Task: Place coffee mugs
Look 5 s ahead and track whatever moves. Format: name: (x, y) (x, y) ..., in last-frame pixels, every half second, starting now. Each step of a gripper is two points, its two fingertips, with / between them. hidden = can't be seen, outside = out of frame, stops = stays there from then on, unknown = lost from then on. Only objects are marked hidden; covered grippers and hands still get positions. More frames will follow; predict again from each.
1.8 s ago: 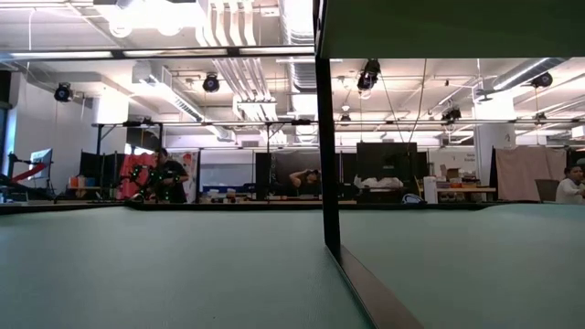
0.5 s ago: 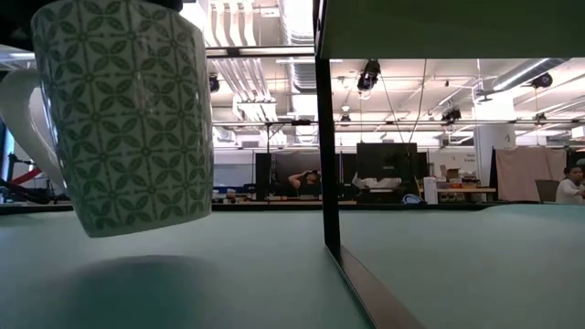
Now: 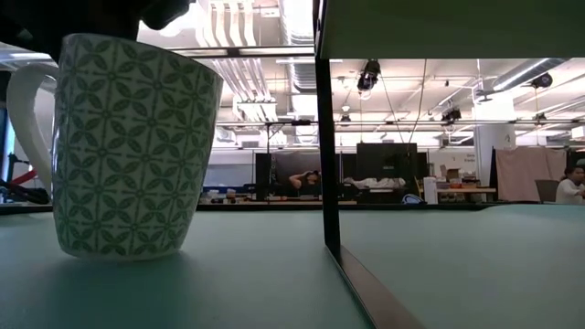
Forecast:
white mug with green leaf pattern: (128, 146) (130, 152) (121, 108) hidden hidden hidden hidden hidden (175, 0) (168, 90) (165, 150)
robot's left gripper: (105, 102)/(117, 96) (106, 132)/(112, 130) (108, 112)/(109, 112) outside outside outside outside outside outside (146, 78)/(148, 77) (144, 130)/(146, 130)
robot's right gripper: outside outside outside outside outside (447, 31)/(446, 35) (413, 87)/(412, 91) (399, 125)/(400, 128) (409, 158)/(410, 160) (412, 163)/(413, 165) (412, 163)/(413, 165)

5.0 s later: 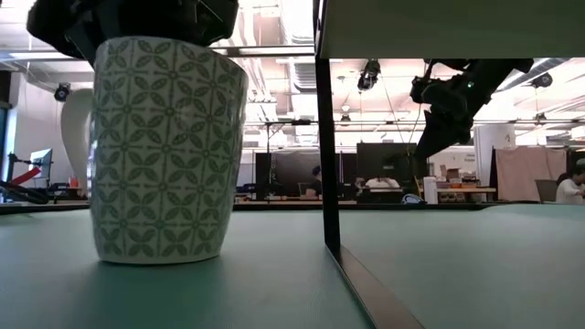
white mug with green leaf pattern: (165, 150) (165, 151) (165, 151) (165, 152) (165, 152) (165, 152) (165, 152) (171, 148) (176, 106) (172, 50) hidden
robot's left gripper: (144, 130)/(146, 130) (146, 118)/(156, 114) (103, 59)/(90, 49) (116, 43)/(97, 31) (89, 73)/(62, 56) (111, 99)/(91, 86) (121, 121)/(86, 102) (110, 129)/(101, 125) (109, 87)/(101, 79) outside outside

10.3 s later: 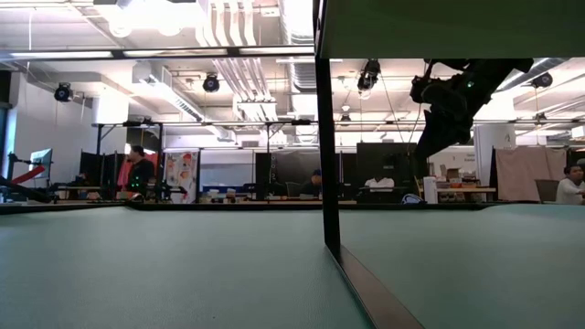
robot's left gripper: outside outside outside outside (171, 69)/(171, 63) (176, 91)/(176, 85) (174, 113)/(174, 109) (173, 119)/(173, 115) (171, 111)/(171, 107) (161, 95)/(161, 90) (156, 104)/(156, 99)

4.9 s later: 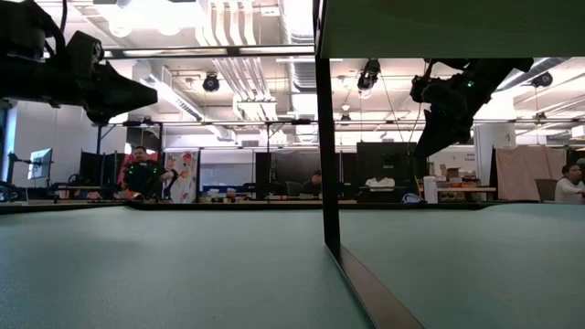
robot's right gripper: (411, 163)/(413, 164) (411, 163)/(413, 164) (411, 163)/(413, 164) (411, 163)/(413, 164) (411, 163)/(413, 164) (411, 163)/(413, 164) (386, 101)/(388, 104) (413, 74)/(414, 77) (433, 65)/(434, 68) (442, 60)/(442, 64) (442, 63)/(442, 66)

